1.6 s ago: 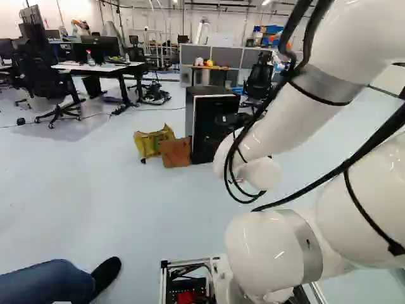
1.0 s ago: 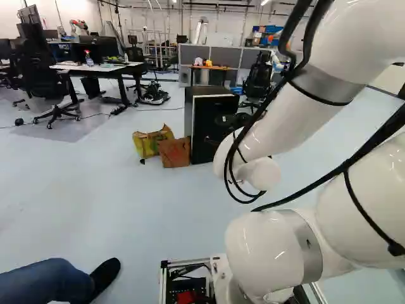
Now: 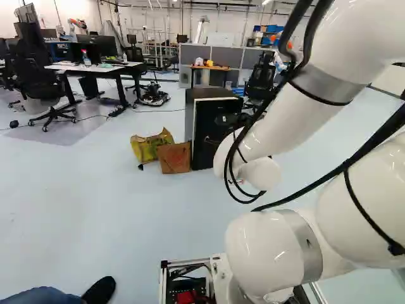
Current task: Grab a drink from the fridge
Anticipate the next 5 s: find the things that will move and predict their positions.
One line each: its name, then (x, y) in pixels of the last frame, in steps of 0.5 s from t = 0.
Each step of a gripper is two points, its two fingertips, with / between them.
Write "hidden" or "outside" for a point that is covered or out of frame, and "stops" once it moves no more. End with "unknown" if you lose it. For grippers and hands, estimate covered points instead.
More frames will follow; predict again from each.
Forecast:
black mini fridge door: (215, 134) (216, 137) (218, 141) (217, 146) (217, 149) (221, 153) (225, 156) (227, 160) (228, 162) stops

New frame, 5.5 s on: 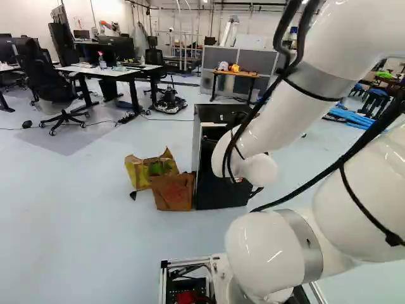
robot's right gripper: (205, 137)/(232, 136) (199, 133)/(226, 133) (197, 130)/(223, 132) (196, 131)/(222, 134) (196, 132)/(221, 136) (195, 132)/(220, 136) (196, 132)/(220, 136) (196, 131)/(220, 135) stops

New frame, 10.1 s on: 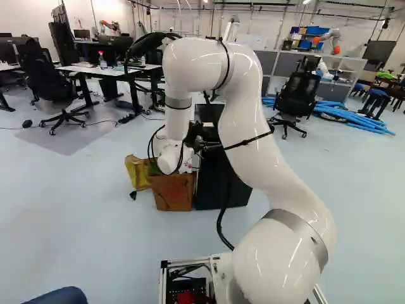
black mini fridge door: (228, 165) (230, 169) (231, 172) (231, 173) (232, 175) (233, 178) (235, 181) (237, 185) (242, 189) (246, 193) (251, 194)
robot's right gripper: (204, 128)/(224, 138) (207, 129)/(226, 140) (208, 131)/(228, 143) (210, 135)/(230, 147) (213, 138)/(234, 151) (217, 141)/(238, 155) (222, 144)/(242, 159) (229, 148)/(248, 166) (236, 154)/(253, 174) (243, 160)/(258, 185) (252, 166)/(260, 193)

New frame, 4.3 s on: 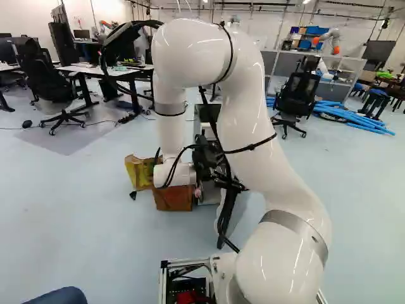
black mini fridge door: (244, 192) (249, 194) (253, 195) (258, 197) (264, 198) (271, 197) (277, 195) (284, 192) (289, 189) (292, 187) (293, 186)
robot's right gripper: (240, 157)/(256, 180) (249, 164)/(260, 190) (257, 164)/(262, 191) (265, 162)/(264, 188) (274, 161)/(269, 186) (283, 157)/(278, 180) (289, 155)/(283, 178) (295, 155)/(287, 177) (304, 154)/(294, 175) (311, 154)/(298, 174) (312, 153)/(302, 174)

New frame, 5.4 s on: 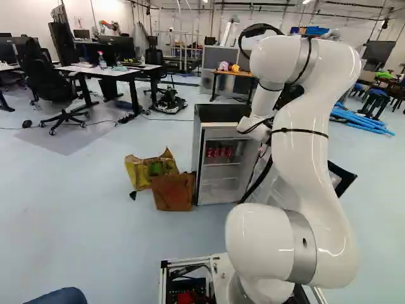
robot's right gripper: (313, 149)/(311, 172) (309, 142)/(318, 166) (299, 137)/(317, 158) (286, 133)/(310, 151) (270, 133)/(297, 148) (252, 136)/(279, 146) (235, 142)/(260, 148) (224, 150)/(248, 153) (219, 155)/(242, 158) (218, 158)/(240, 160) (216, 160)/(237, 161)

